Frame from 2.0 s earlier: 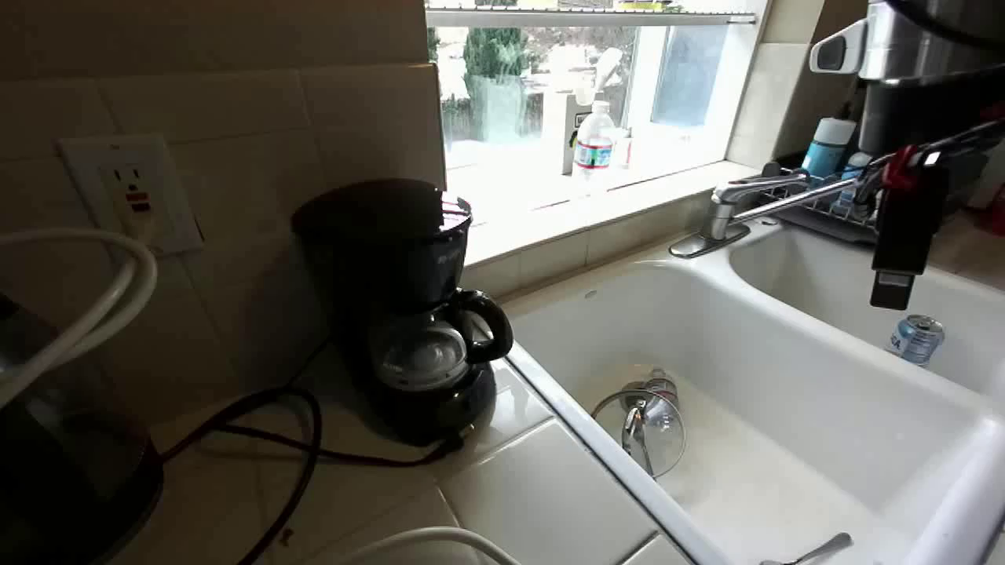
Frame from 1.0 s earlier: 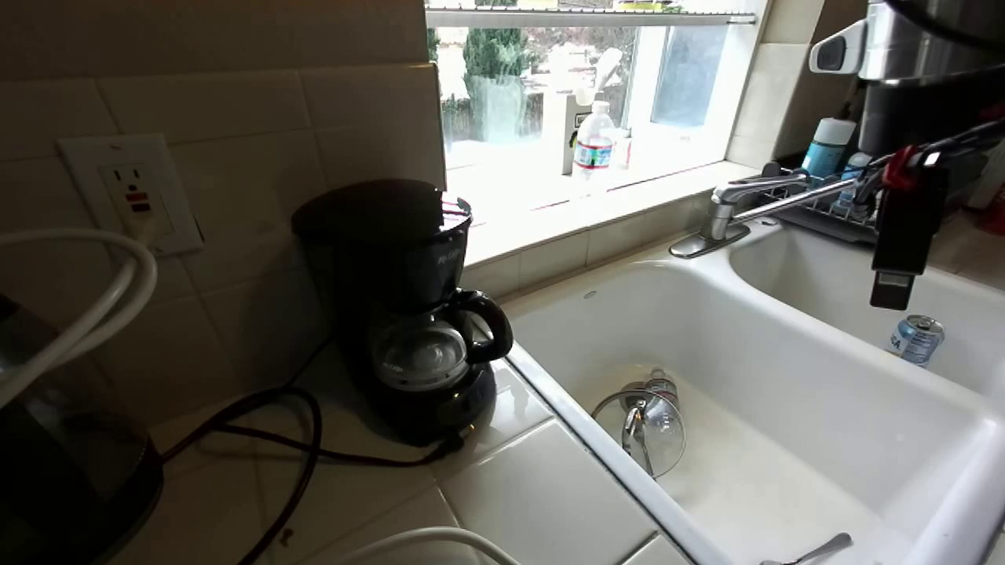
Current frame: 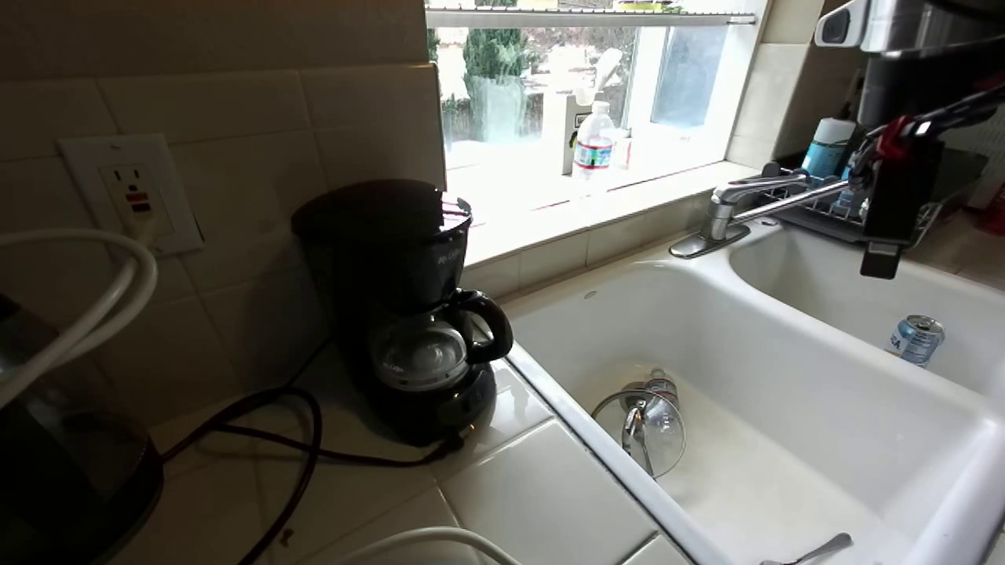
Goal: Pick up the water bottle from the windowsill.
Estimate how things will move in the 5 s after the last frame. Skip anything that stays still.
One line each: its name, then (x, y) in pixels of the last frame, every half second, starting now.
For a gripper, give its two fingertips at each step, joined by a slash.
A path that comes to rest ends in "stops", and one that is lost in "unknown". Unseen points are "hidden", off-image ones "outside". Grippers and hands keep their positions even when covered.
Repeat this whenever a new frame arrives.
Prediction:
clear plastic water bottle: (592, 149) (592, 149) (592, 149) (592, 149) (592, 149) (592, 149) (592, 149) (592, 149) (593, 148) (599, 141) (630, 105)
black robot gripper: (876, 276)/(898, 237) (854, 219)/(881, 183) (801, 149)/(837, 118) (700, 102)/(742, 80) (638, 101)/(680, 85) (627, 96)/(669, 81) (614, 112)/(652, 98) (599, 134)/(633, 120) (587, 152)/(617, 139) (595, 140)/(614, 133) (629, 100)/(643, 95)

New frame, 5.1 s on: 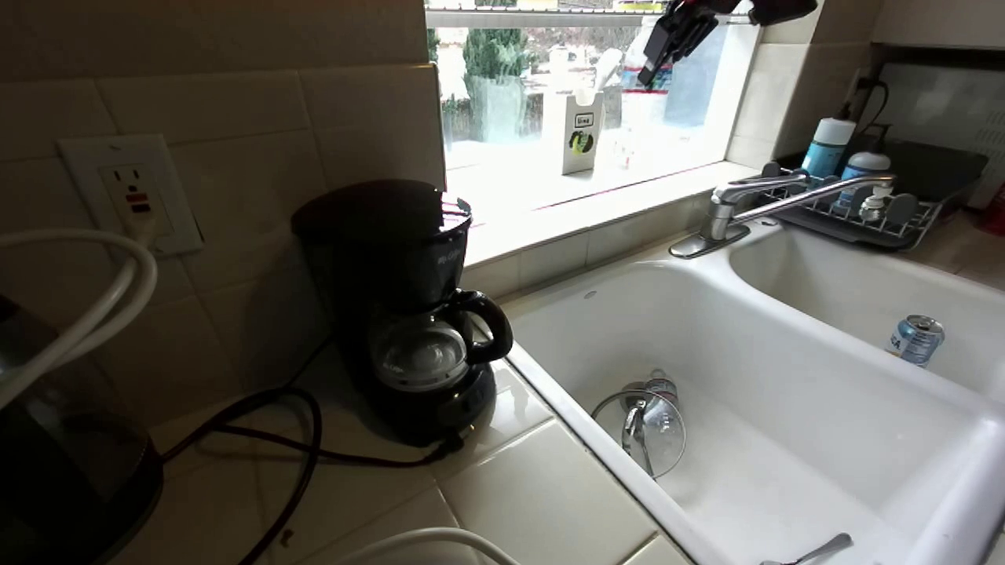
clear plastic water bottle: (644, 88) (705, 20) hidden hidden hidden hidden hidden hidden hidden hidden hidden

